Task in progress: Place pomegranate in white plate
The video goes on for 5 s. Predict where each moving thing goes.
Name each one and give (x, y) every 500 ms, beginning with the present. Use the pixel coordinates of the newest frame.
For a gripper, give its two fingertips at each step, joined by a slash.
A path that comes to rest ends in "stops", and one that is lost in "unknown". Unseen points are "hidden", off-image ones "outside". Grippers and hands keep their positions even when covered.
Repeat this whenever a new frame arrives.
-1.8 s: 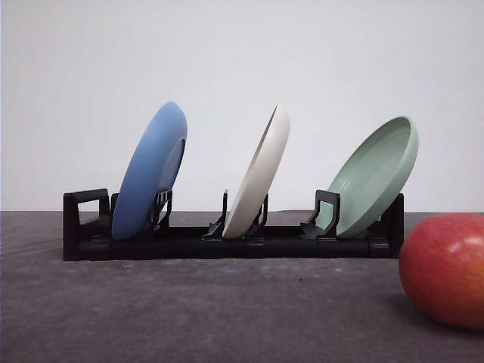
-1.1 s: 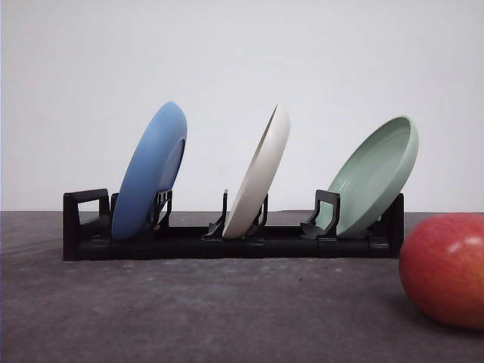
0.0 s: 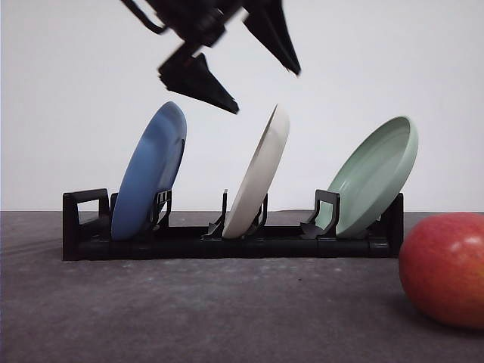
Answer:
white plate: (257, 172) (257, 172) (257, 172) (262, 155) (207, 62) (180, 130) (160, 238) (147, 302) stops
red pomegranate: (458, 271) (458, 271) (458, 271) (458, 271) (458, 271) (458, 271) (458, 271) (458, 271) (458, 271) (458, 271) (442, 247)
robot's left gripper: (251, 103)/(291, 74) (280, 141)/(306, 129) (293, 137)/(293, 137) (299, 105)/(299, 105) outside (218, 96)/(218, 96) (204, 323)/(205, 325) (184, 195)/(231, 223) outside outside outside
robot's right gripper: outside outside outside outside outside outside outside outside (435, 113)/outside (411, 252)/(477, 265) (418, 298)/(456, 303)

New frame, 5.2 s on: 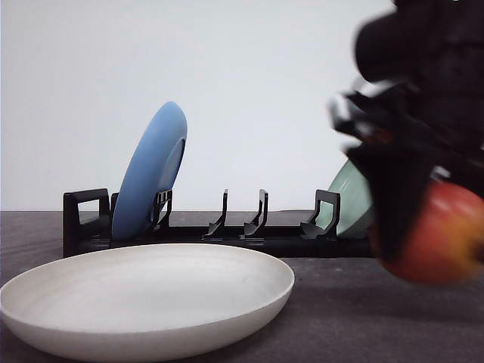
red pomegranate: (430, 231) (209, 195) (177, 246) (169, 257) stops
robot's right gripper: (375, 254)/(412, 261) (159, 222)/(201, 229) (118, 288)/(177, 287) (107, 256)/(185, 261) outside/(287, 19) outside outside stops

